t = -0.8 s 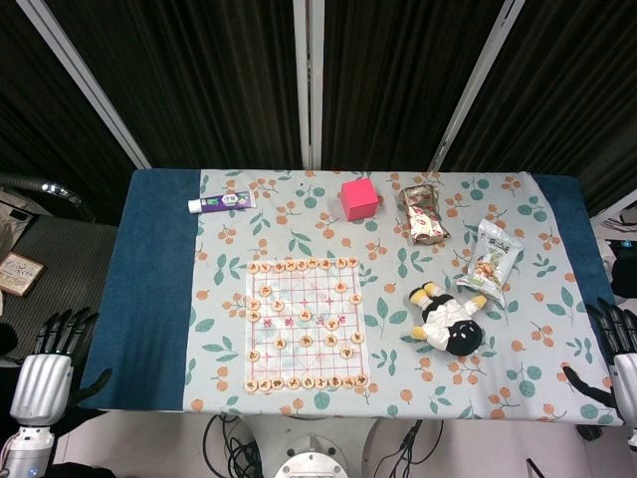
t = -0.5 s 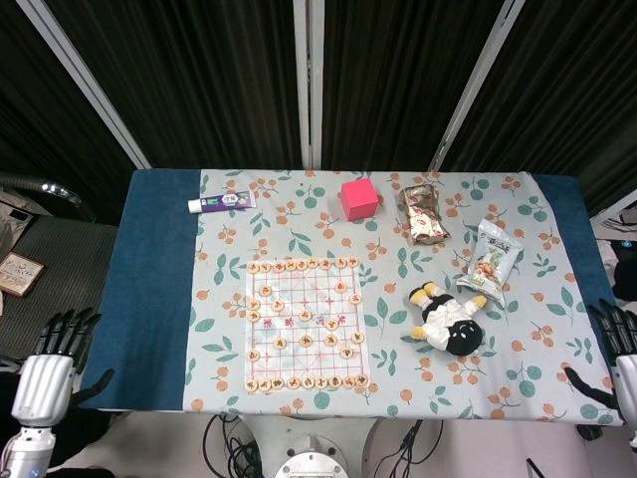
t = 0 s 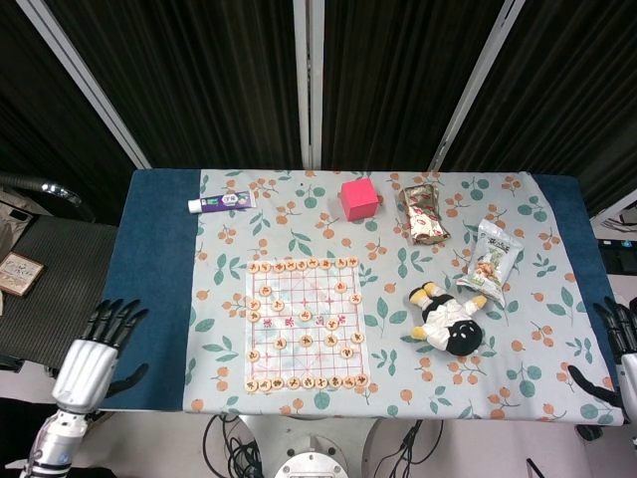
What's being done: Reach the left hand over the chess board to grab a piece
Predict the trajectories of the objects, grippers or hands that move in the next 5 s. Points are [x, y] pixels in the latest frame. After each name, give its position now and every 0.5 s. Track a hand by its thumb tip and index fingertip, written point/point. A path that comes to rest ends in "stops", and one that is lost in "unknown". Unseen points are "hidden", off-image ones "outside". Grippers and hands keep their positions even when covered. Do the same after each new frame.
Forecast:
round wooden chess piece: [330, 340] [330, 340] [330, 340] [330, 340] [330, 340] [329, 341] [329, 341] [332, 333] [335, 323] stops
left robot hand: [147, 364]/[148, 310] [240, 361]/[264, 319] [284, 354]/[308, 321] [312, 353]/[334, 326] [321, 352]/[340, 329] [323, 350]/[337, 333] [325, 346]/[334, 335] [328, 338]/[336, 327] [332, 328]/[340, 316] [330, 326]/[343, 309] [325, 324]/[346, 300]
right robot hand: [569, 365]/[594, 304] [577, 364]/[608, 304] [585, 365]/[620, 306] [590, 365]/[627, 307] [593, 364]/[631, 307] stops

